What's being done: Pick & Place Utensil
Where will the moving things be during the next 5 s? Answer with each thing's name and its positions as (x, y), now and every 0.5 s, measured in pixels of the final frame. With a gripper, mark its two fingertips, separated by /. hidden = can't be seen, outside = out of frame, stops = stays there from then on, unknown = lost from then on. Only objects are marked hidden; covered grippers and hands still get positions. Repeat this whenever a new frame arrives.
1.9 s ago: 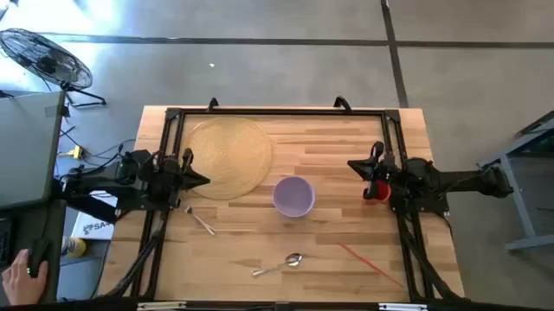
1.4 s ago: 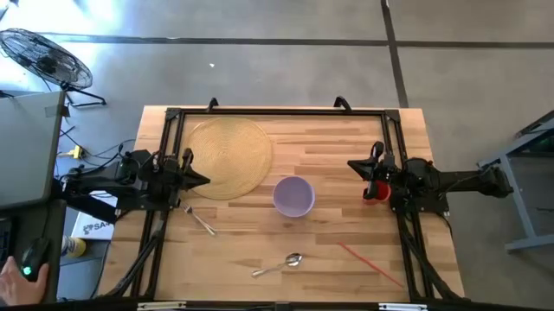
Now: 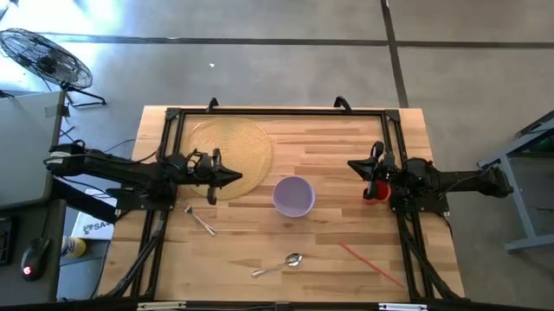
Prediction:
purple bowl: (293, 196) (293, 196) (293, 196) (293, 196) (293, 196) (293, 196) (292, 196) (288, 192) (279, 183) (258, 159) (231, 144)
robot's left gripper: (243, 176)/(243, 176) (256, 183)/(256, 183) (274, 201)/(274, 202) (287, 202)/(280, 219) (292, 207)/(285, 224) (288, 207)/(281, 221) (283, 208)/(280, 215) (282, 211)/(282, 211) (276, 205)/(276, 206) (261, 176)/(261, 177) (235, 159)/(235, 159)

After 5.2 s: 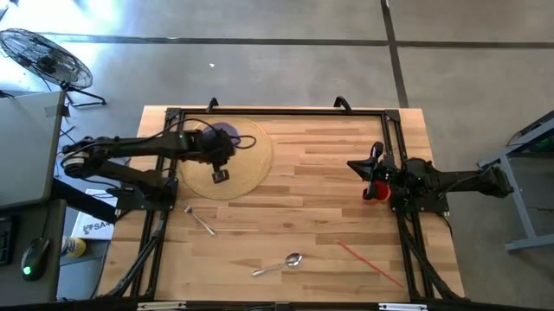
robot's left gripper: (229, 157)/(229, 157) (234, 156)/(234, 157) (234, 152)/(234, 153) (233, 155)/(233, 155) (234, 159)/(234, 159) (232, 162)/(232, 162) (233, 161)/(233, 163) (235, 155)/(237, 162) (258, 191)/(257, 199) (272, 230)/(268, 238) (278, 246)/(271, 261)

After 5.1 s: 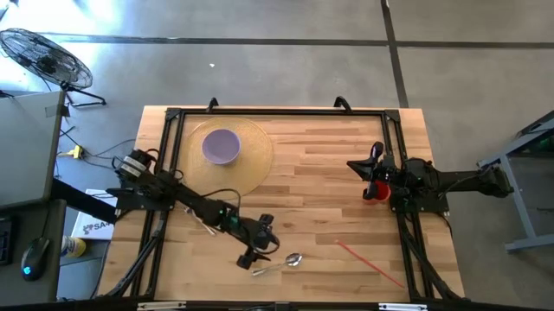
metal spoon: (280, 264) (280, 264) (280, 264) (280, 263) (280, 262) (281, 261) (281, 257) (281, 253) (281, 249) (278, 245) (263, 225)
robot's left gripper: (278, 246)/(271, 261) (281, 249)/(276, 264) (285, 251)/(282, 266) (283, 254)/(281, 270) (282, 257)/(280, 273) (281, 245)/(281, 255) (282, 237)/(282, 241) (283, 243)/(282, 247) (278, 241)/(277, 245) (273, 240)/(273, 241) (261, 227)/(261, 228)

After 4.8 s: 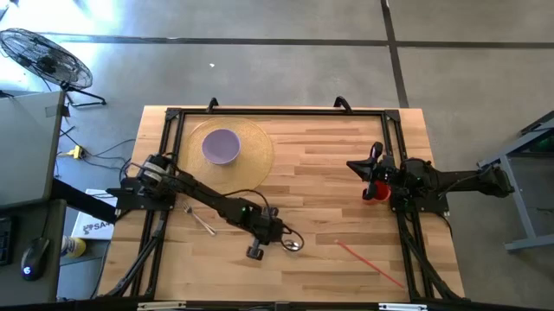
metal spoon: (276, 243) (249, 204) (231, 178) (220, 159) (214, 149) stops
robot's left gripper: (271, 239)/(271, 239) (246, 206)/(245, 207) (220, 165)/(220, 166) (210, 145)/(210, 146) (213, 150)/(214, 151) (216, 152)/(216, 153) (217, 149)/(217, 149) (215, 151)/(215, 151) (213, 152)/(213, 153) (214, 152)/(215, 154) (214, 142)/(216, 146)

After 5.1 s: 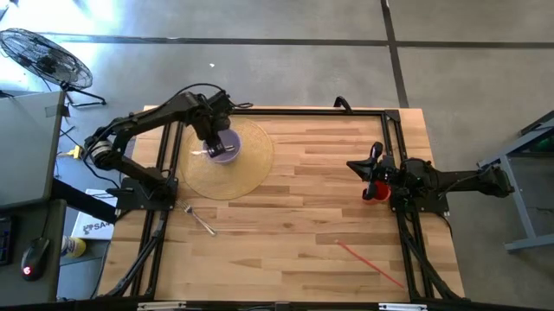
metal fork: (198, 219) (198, 219) (198, 219) hidden hidden hidden hidden (223, 222) (232, 201) (235, 159) (233, 137)
robot's left gripper: (213, 142)/(215, 146) (212, 178)/(211, 183) (202, 205)/(201, 209) (197, 211)/(195, 215) (197, 212)/(194, 219) (197, 214)/(194, 221) (196, 217)/(195, 218) (212, 221)/(211, 221) (232, 207)/(232, 208) (243, 158)/(243, 159) (239, 132)/(239, 133)

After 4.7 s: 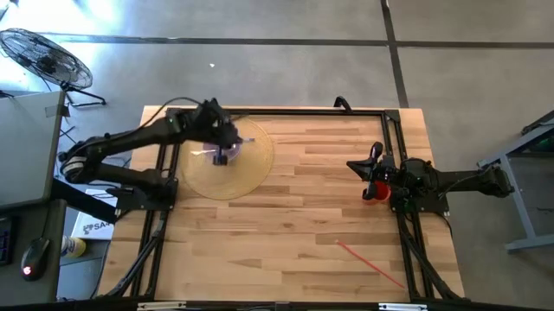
robot's left gripper: (242, 141)/(242, 142) (238, 131)/(238, 132) (236, 135)/(236, 135) (233, 138)/(233, 139) (234, 142)/(234, 143) (236, 142)/(236, 143) (235, 139)/(236, 143) (224, 134)/(226, 138) (239, 150)/(240, 155) (256, 174)/(255, 180) (256, 182)/(256, 188)

